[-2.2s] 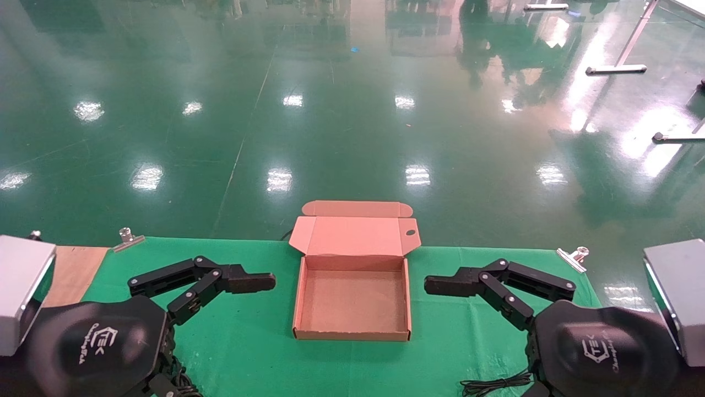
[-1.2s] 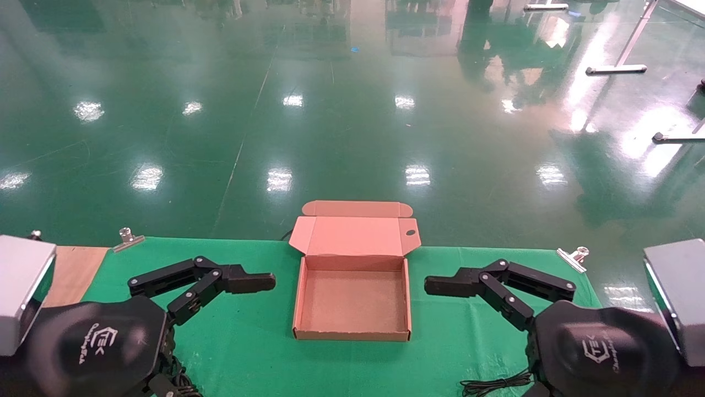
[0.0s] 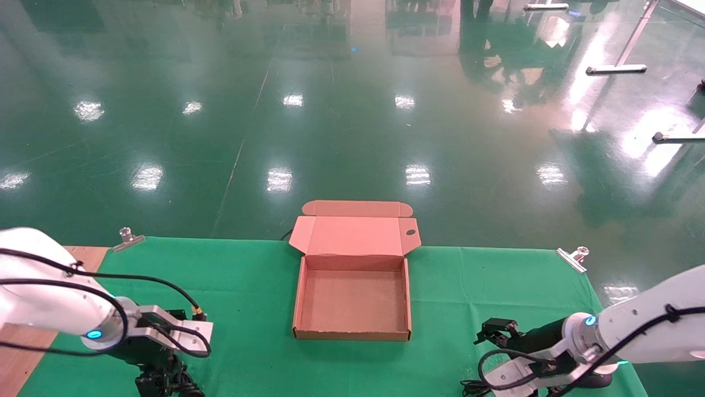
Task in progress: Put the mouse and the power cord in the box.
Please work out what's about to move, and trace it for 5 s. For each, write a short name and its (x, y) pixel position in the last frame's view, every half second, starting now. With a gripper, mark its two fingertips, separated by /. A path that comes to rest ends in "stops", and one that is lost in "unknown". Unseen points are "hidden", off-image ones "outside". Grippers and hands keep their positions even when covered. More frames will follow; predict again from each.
black wired mouse: (582, 375) (582, 375) (582, 375) (582, 375) (582, 375) (582, 375) (578, 376) (514, 348) (441, 301) (427, 258) (431, 261)
bundled black power cord: (176, 385) (176, 385) hidden hidden hidden hidden hidden hidden (285, 297) (309, 245) (325, 258)
robot's left gripper: (180, 392)/(194, 346) outside/(187, 353) outside/(187, 373) outside/(196, 379) outside/(189, 387) outside outside (223, 387)/(226, 377) (275, 300)/(277, 290) (301, 235)/(302, 226) (317, 233)/(317, 225)
robot's right gripper: outside/(482, 354) outside/(480, 358) outside/(483, 365) outside/(485, 364) outside/(488, 375) outside/(491, 385) (496, 395)/(493, 389) (476, 343)/(474, 339) (445, 262)/(443, 258) (403, 230)/(402, 226) (392, 228)/(391, 224)

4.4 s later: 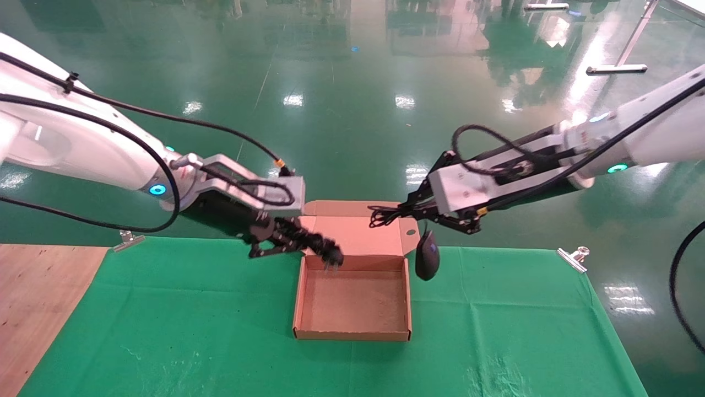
black wired mouse: (426, 257) (430, 260) (434, 264) (437, 267) (431, 268) (425, 269) (414, 272) (394, 274) (363, 289) (337, 305) (336, 309)
bundled black power cord: (305, 241) (321, 255) (337, 268) (352, 281) (359, 287) (366, 292) stops
robot's left gripper: (296, 248)/(297, 239) (311, 226)/(311, 217) (336, 262)/(335, 254) (343, 277)/(342, 269) (358, 289)/(357, 281) (362, 296)/(362, 284) (358, 285)/(355, 261) (311, 276)/(302, 242) (266, 282)/(252, 245) (261, 287)/(248, 249) (263, 288)/(251, 250)
robot's right gripper: (411, 231)/(410, 227) (391, 230)/(390, 226) (408, 224)/(407, 220) (429, 230)/(428, 227) (430, 238)/(429, 235) (427, 235)/(427, 231) (410, 234)/(409, 230) (380, 242)/(379, 238) (340, 270)/(339, 266) stops

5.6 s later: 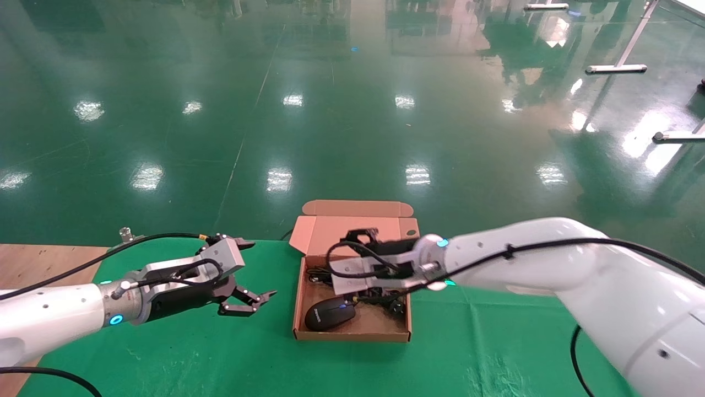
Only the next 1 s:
robot's left gripper: (271, 288)/(257, 250) (292, 287)/(275, 245) (300, 292)/(282, 242)
robot's right gripper: (340, 293)/(336, 270) (337, 321)/(341, 278) (348, 332)/(361, 277)

